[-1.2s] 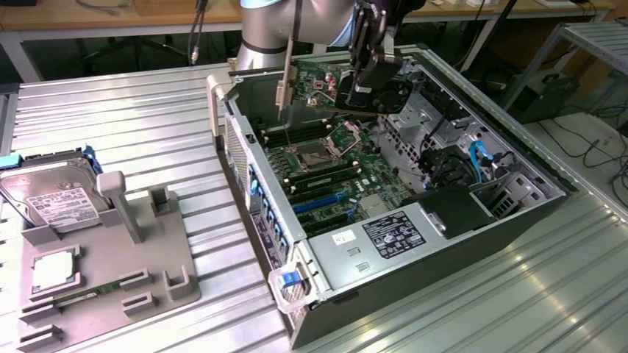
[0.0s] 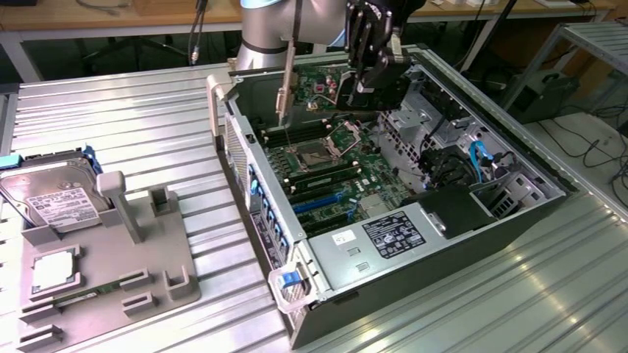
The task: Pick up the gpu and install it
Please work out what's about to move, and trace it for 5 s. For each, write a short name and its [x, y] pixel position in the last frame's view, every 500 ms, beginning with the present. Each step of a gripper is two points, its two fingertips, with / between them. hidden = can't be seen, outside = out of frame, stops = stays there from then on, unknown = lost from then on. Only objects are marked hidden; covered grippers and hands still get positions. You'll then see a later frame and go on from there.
green graphics card with black fan: [344, 88] [344, 89] [343, 89] [343, 91] [342, 92] [341, 94] [341, 96] [341, 98] [340, 101] stops

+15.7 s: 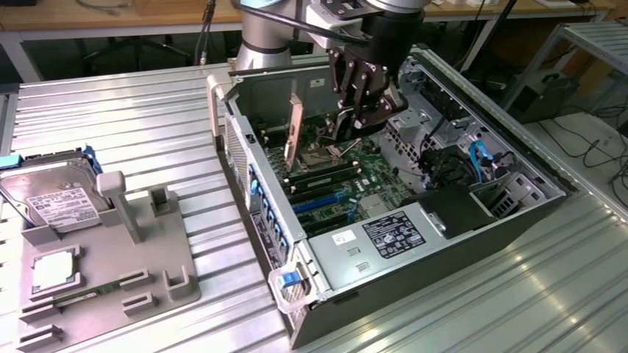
green graphics card with black fan: [336, 127] [336, 128] [336, 129] [335, 130] [335, 131] [335, 133] [334, 134] [334, 136] [333, 139] [332, 142] [330, 147]
gripper: [345, 127]/[352, 135] [345, 127]/[352, 136] [344, 128]/[351, 136] [344, 129]/[351, 137] [344, 130]/[351, 139] [344, 131]/[350, 140] [343, 133]/[350, 141] [343, 136]/[350, 144] [342, 139]/[349, 147] [341, 143]/[347, 151] [340, 147]/[345, 155]

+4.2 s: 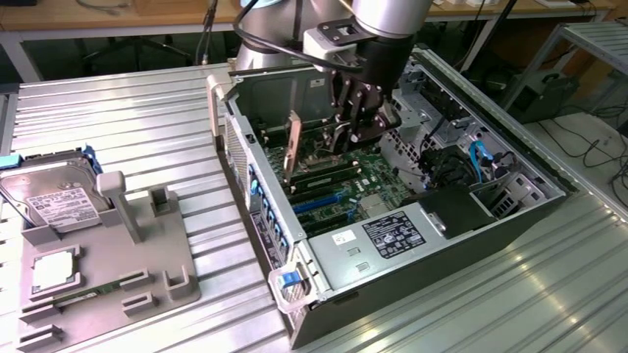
green graphics card with black fan: [333, 140] [331, 144] [329, 150] [327, 157] [325, 162] [324, 167] [323, 170] [323, 174] [323, 177] [322, 180] [322, 182]
gripper: [342, 140]/[349, 148] [341, 145]/[347, 153] [339, 149]/[345, 157] [334, 158]/[339, 166] [332, 163]/[337, 171] [331, 168]/[336, 176] [330, 173]/[334, 181] [330, 179]/[334, 188] [330, 181]/[335, 189] stops

